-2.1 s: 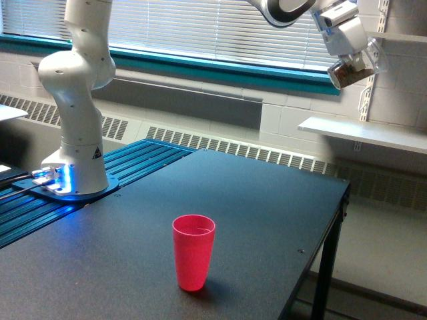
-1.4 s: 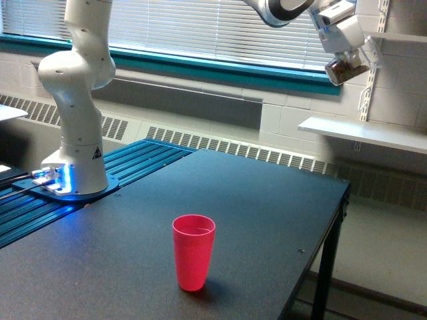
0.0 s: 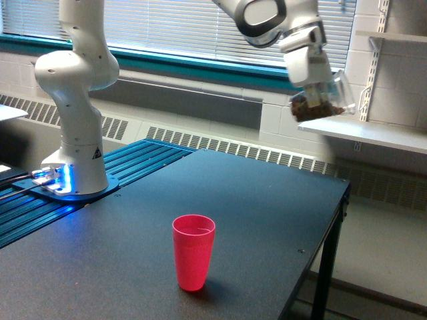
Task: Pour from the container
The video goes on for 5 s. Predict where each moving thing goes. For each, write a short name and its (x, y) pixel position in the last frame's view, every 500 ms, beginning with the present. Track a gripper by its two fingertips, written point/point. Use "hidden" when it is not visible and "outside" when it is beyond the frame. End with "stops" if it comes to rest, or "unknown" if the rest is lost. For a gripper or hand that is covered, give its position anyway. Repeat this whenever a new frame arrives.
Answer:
clear plastic cup: (323, 100) (292, 113) (264, 131) (241, 141) (227, 150) (216, 162) (204, 171) (190, 177) (186, 182) (188, 187) (192, 188)
brown almonds: (314, 110) (284, 122) (256, 136) (239, 146) (225, 155) (212, 166) (200, 173) (186, 177) (182, 183) (185, 188) (189, 190)
gripper: (317, 104)/(318, 103) (288, 115)/(289, 115) (258, 134)/(261, 134) (234, 143)/(237, 143) (217, 150)/(220, 150) (209, 160)/(213, 160) (198, 169)/(202, 169) (184, 172)/(188, 172) (180, 176)/(184, 176) (183, 180)/(186, 180) (187, 179)/(190, 179)

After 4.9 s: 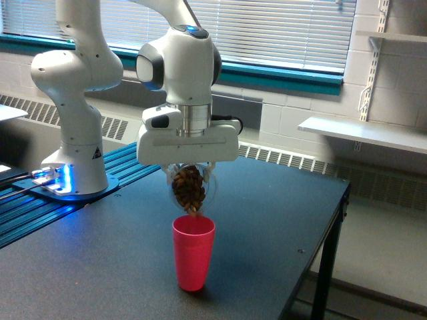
clear plastic cup: (191, 187) (192, 191) (193, 193) (194, 194) (196, 195) (198, 194) (195, 193) (194, 192) (195, 191) stops
brown almonds: (189, 189) (189, 195) (190, 198) (191, 199) (192, 200) (194, 201) (190, 199) (189, 196) (189, 195) (188, 192) (187, 190)
gripper: (186, 179)/(190, 179) (187, 183)/(190, 183) (187, 185)/(191, 185) (188, 186)/(192, 186) (189, 188)/(193, 188) (191, 187)/(194, 187) (188, 186)/(192, 186) (188, 184)/(192, 184) (187, 183)/(191, 183) (189, 181)/(192, 181) (188, 178)/(191, 178)

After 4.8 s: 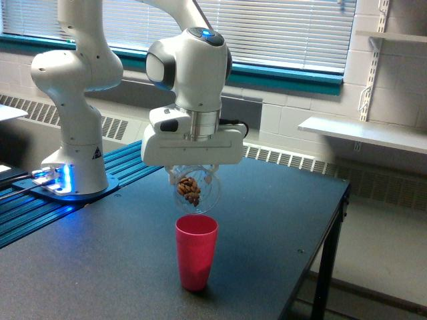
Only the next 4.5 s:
clear plastic cup: (196, 189) (192, 187) (190, 188) (188, 190) (186, 191) (189, 193) (191, 192) (193, 192) (194, 191) (194, 187)
brown almonds: (189, 191) (185, 189) (183, 191) (181, 193) (179, 195) (183, 203) hidden hidden hidden hidden
gripper: (189, 179)/(192, 179) (185, 178)/(188, 178) (185, 177)/(188, 177) (181, 179)/(185, 179) (178, 181)/(182, 181) (181, 183)/(184, 183) (183, 183)/(187, 183) (185, 182)/(189, 182) (184, 182)/(188, 182) (185, 179)/(188, 179)

